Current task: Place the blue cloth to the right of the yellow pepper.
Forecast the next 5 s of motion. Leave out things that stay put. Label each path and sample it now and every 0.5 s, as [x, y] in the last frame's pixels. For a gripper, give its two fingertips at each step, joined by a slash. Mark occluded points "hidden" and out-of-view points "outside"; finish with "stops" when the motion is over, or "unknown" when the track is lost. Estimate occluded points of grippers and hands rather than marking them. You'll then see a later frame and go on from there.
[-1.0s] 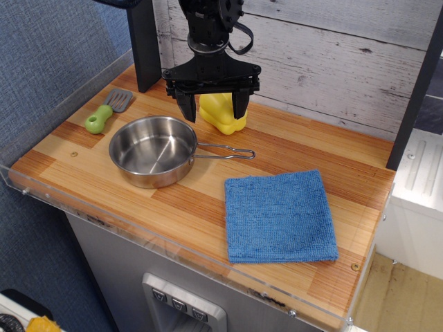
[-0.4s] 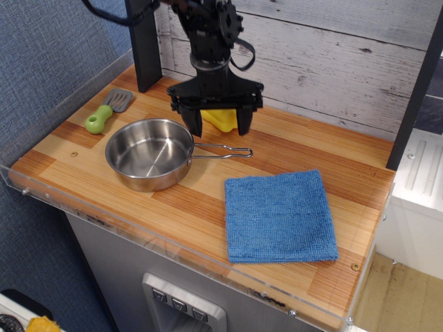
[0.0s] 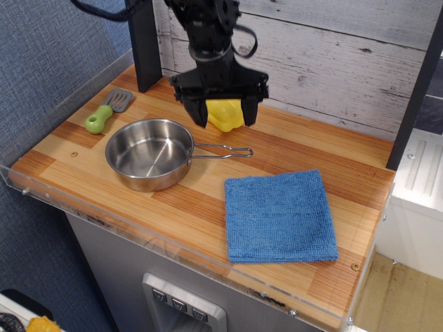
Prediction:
blue cloth: [279, 217] [279, 217] [279, 217] [279, 217] [279, 217] [279, 217] [286, 203] [306, 171] [309, 158] stops
black gripper: [203, 127]/[249, 125] [227, 126]/[273, 127] [263, 147]/[308, 154] [272, 160]/[324, 171] [254, 194]/[307, 207] [239, 213]/[289, 224] [244, 203]/[293, 214] [266, 171]/[314, 180] [269, 158]/[317, 165] [261, 138]/[311, 143] [252, 118]/[305, 121]

